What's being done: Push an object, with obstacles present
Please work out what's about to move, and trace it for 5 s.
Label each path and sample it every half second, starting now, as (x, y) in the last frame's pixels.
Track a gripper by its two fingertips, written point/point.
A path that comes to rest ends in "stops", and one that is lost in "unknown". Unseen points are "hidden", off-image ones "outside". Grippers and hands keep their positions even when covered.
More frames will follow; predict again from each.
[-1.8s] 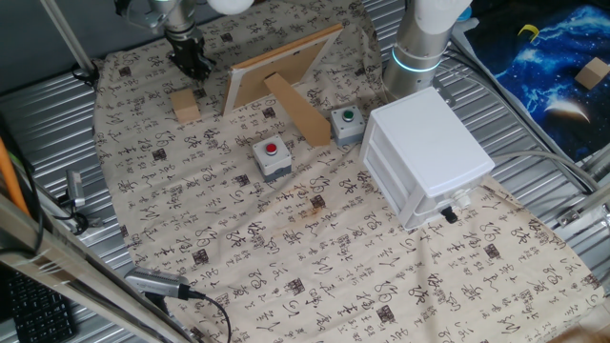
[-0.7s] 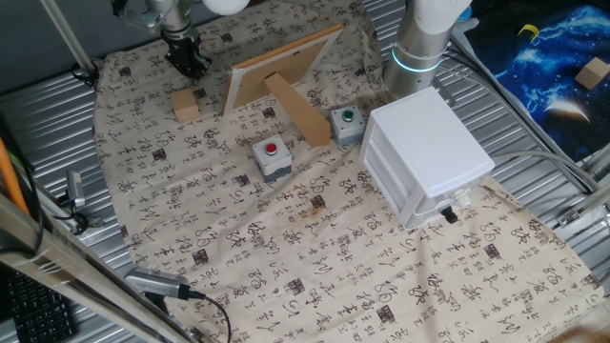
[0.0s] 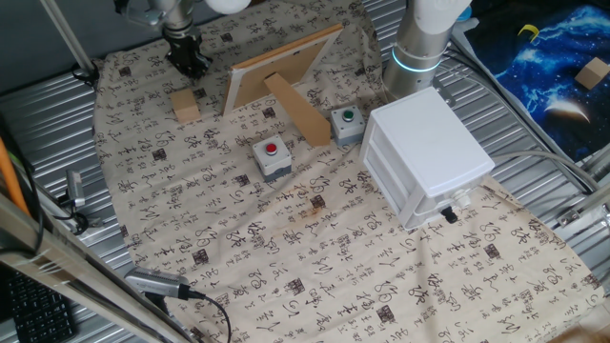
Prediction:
gripper: (196, 84)/(196, 84) (195, 84)/(195, 84) (193, 83)/(193, 83) (184, 86)/(184, 86) (177, 89)/(177, 89) (175, 89)/(175, 89) (175, 89)/(175, 89) (175, 89)/(175, 89) (178, 90)/(178, 90) stops

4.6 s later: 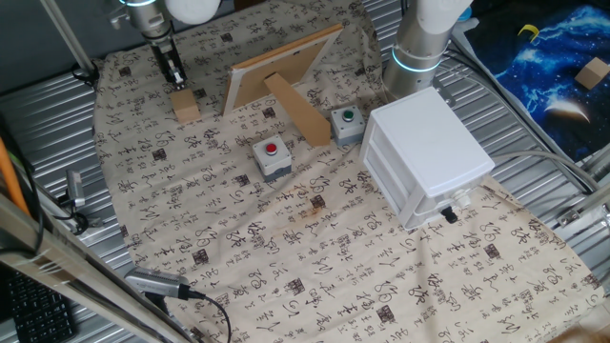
wooden block: (185, 106) (185, 106) (185, 107) (186, 109) (187, 112) (189, 117) (191, 123) (194, 128) stops
gripper: (181, 91)/(181, 91) (180, 92)/(180, 92) (180, 94)/(180, 94) (180, 98)/(180, 98) (180, 102)/(180, 102) (181, 107)/(181, 107) (183, 113)/(183, 113) (185, 120)/(185, 120) (189, 121)/(189, 121) (186, 121)/(186, 121) (182, 114)/(182, 114)

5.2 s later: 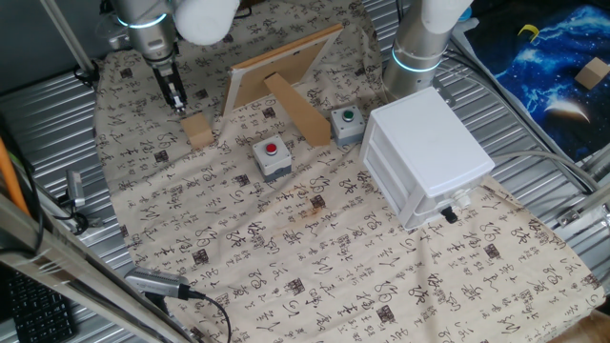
gripper: (182, 114)/(182, 114) (182, 114)/(182, 114) (185, 118)/(185, 118) (187, 120)/(187, 120) (191, 124)/(191, 124) (194, 126)/(194, 126) stops

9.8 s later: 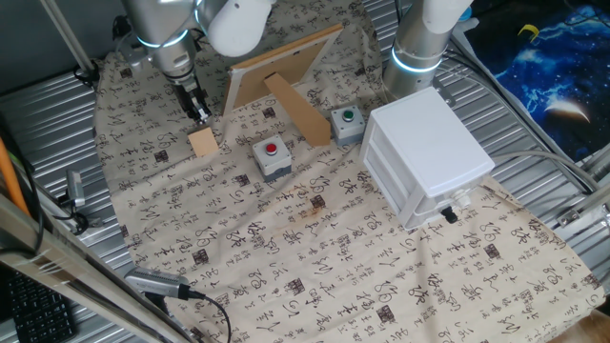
wooden block: (203, 141) (205, 147) (208, 151) (210, 155) (213, 159) (215, 163) (217, 167) (219, 171) stops
gripper: (201, 125)/(201, 125) (202, 127)/(202, 127) (203, 139)/(203, 139) (205, 141)/(205, 141) (207, 149)/(207, 149) (208, 150)/(208, 150) stops

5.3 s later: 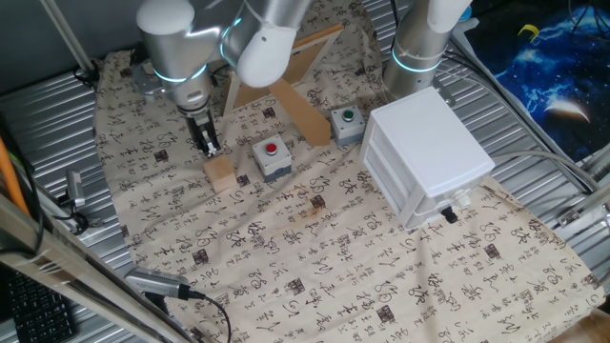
wooden block: (220, 173) (220, 174) (222, 176) (224, 181) (226, 183) (227, 185) (230, 190) (232, 196) stops
gripper: (210, 156)/(210, 156) (212, 161)/(212, 161) (215, 164)/(215, 164) (219, 167)/(219, 167) (221, 170)/(221, 170) (223, 170)/(223, 170) (226, 172)/(226, 172) (229, 174)/(229, 174) (228, 172)/(228, 172) (220, 167)/(220, 167) (217, 164)/(217, 164)

